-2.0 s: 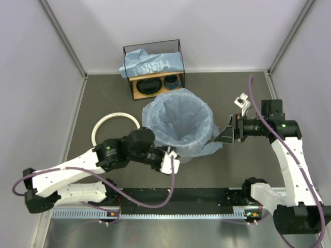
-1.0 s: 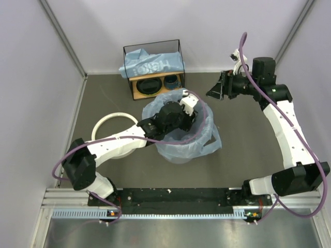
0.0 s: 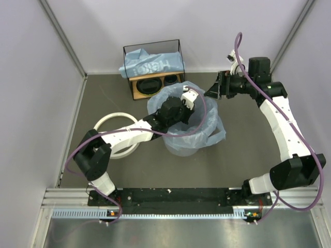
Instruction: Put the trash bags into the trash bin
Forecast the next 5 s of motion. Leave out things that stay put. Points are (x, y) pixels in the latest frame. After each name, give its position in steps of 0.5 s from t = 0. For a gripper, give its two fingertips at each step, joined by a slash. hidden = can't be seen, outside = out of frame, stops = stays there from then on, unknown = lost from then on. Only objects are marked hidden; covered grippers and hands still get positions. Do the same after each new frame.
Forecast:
robot's left gripper: (194, 111)/(194, 111) (203, 99)/(207, 106) (174, 116)/(171, 128) (172, 128)/(169, 136) (171, 131)/(169, 136) (171, 131)/(169, 137) (171, 132)/(169, 137) (171, 132)/(169, 137) (171, 133)/(169, 137) stops
robot's right gripper: (204, 94)/(214, 92) (209, 85)/(218, 80) (195, 95)/(196, 94) (188, 108)/(188, 108) (190, 122)/(190, 122) (186, 120)/(187, 118) (191, 83)/(197, 75) (189, 92)/(192, 88) (195, 96)/(196, 95) (194, 96)/(200, 90) (195, 88)/(201, 84)

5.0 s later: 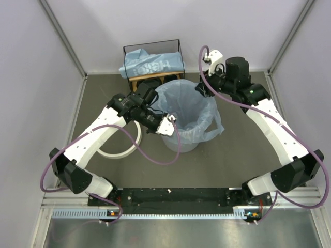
blue plastic trash bag: (185, 112) (185, 113) (185, 116) (189, 124) (190, 129) (188, 127) (187, 120) (187, 121) (187, 121) (186, 121) (184, 120)
pale grey trash bin: (183, 116) (183, 117) (183, 119) (185, 122) (186, 124) (186, 124) (186, 123) (186, 123) (185, 123) (184, 123) (182, 122)
robot's left gripper: (172, 133)/(171, 136) (172, 123)/(166, 139) (165, 114)/(163, 133) (141, 84)/(151, 98) (132, 85)/(142, 94) (139, 90)/(146, 99) (139, 93)/(146, 101) (140, 90)/(147, 97) stops
robot's right gripper: (196, 88)/(201, 84) (195, 80)/(202, 74) (193, 98)/(199, 92) (197, 95)/(197, 95) (205, 96)/(205, 96) (195, 97)/(195, 97) (190, 92)/(196, 77) (191, 85)/(191, 85) (185, 114)/(185, 114) (185, 133)/(185, 133) (184, 141)/(184, 141)

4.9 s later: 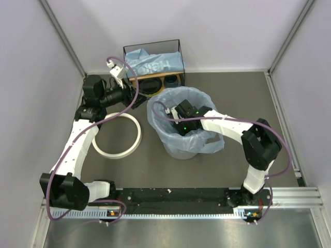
blue plastic trash bag: (184, 120) (186, 119) (186, 120) (186, 120) (187, 121) (188, 121) (189, 122) (188, 123) (188, 123) (190, 122) (193, 120)
pale grey trash bin: (182, 122) (184, 121) (184, 122) (184, 122) (185, 123) (186, 123) (187, 124) (187, 124) (187, 125) (188, 124) (190, 123)
robot's left gripper: (142, 92)/(149, 97) (143, 92)/(149, 97) (148, 96)/(155, 99) (152, 104)/(155, 104) (152, 106)/(153, 106) (152, 110)/(153, 110) (151, 111)/(154, 111) (143, 99)/(149, 101) (163, 104)/(166, 109) (164, 99)/(170, 111) (130, 91)/(139, 96)
robot's right gripper: (183, 140)/(183, 140) (188, 146)/(188, 146) (188, 146)/(188, 146) (187, 144)/(187, 144) (184, 141)/(184, 141) (182, 138)/(182, 138) (177, 130)/(177, 130) (174, 124)/(174, 124) (178, 108)/(178, 107) (199, 101)/(208, 92) (204, 107)/(208, 102)

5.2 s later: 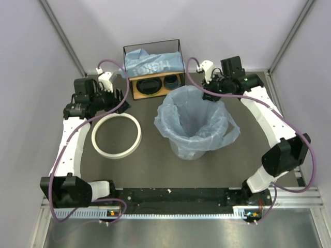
white plastic ring: (116, 135) (116, 135) (117, 135) (117, 135) (119, 139) (132, 103) (147, 72) (156, 72) (164, 70) (186, 74) (195, 93)
robot's left gripper: (122, 104)/(131, 106) (108, 117)/(120, 118) (92, 138)/(104, 137) (92, 141)/(101, 141) (97, 142)/(99, 142) (88, 98)/(91, 97) (114, 58)/(118, 59) (123, 58)/(126, 59) (129, 57)/(132, 58) (122, 34)/(145, 45) (131, 55)/(149, 63)
robot's right gripper: (204, 97)/(204, 97) (199, 99)/(204, 91) (198, 87)/(209, 74) (203, 100)/(214, 88) (202, 99)/(214, 87) (204, 83)/(218, 71) (194, 45)/(214, 24) (178, 45)/(195, 25) (182, 40)/(183, 39) (209, 46)/(210, 44) (217, 83)/(219, 82)

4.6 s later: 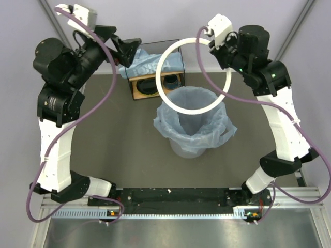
white plastic ring: (193, 76) (195, 99) (195, 111) (193, 109) (193, 112) (193, 112) (193, 114) (193, 114) stops
robot's left gripper: (116, 28)/(139, 38) (137, 63)/(153, 71) (147, 76)/(160, 85) (148, 78)/(161, 87) (150, 80)/(162, 88) (159, 84)/(167, 91) (170, 105)/(172, 107) (171, 108)/(173, 112) (191, 130)/(191, 133) (191, 133)/(192, 135) (178, 118)/(179, 121)
robot's right gripper: (215, 51)/(216, 49) (216, 89)/(217, 88) (211, 91)/(212, 90) (209, 91)/(210, 90) (204, 95)/(211, 88) (207, 85)/(217, 78) (204, 110)/(207, 108) (202, 111)/(205, 109) (196, 99)/(199, 99) (192, 109)/(194, 109) (195, 112)/(196, 112)

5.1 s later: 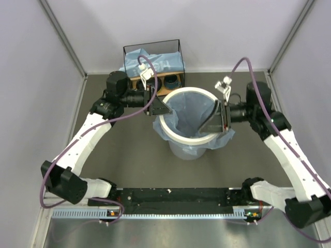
blue plastic trash bag: (192, 121) (190, 119) (192, 120) (199, 120) stops
pale grey trash bin: (190, 123) (188, 120) (190, 121) (197, 121) stops
white plastic ring: (191, 116) (190, 113) (192, 113) (199, 114) stops
robot's left gripper: (172, 110)/(173, 112) (172, 112)/(173, 113) (172, 97)/(173, 99) (169, 113)/(171, 114) (166, 103)/(170, 107) (159, 95)/(163, 100) (199, 125)/(199, 128) (213, 144)/(213, 144) (207, 143)/(207, 143) (180, 93)/(181, 94) (183, 99)/(183, 99)
robot's right gripper: (198, 131)/(197, 128) (198, 145)/(198, 144) (201, 129)/(200, 127) (200, 120)/(202, 121) (202, 104)/(204, 102) (218, 92)/(231, 85) (212, 100)/(222, 96) (212, 103)/(220, 100) (212, 106)/(220, 103) (218, 92)/(229, 88) (214, 109)/(216, 109)

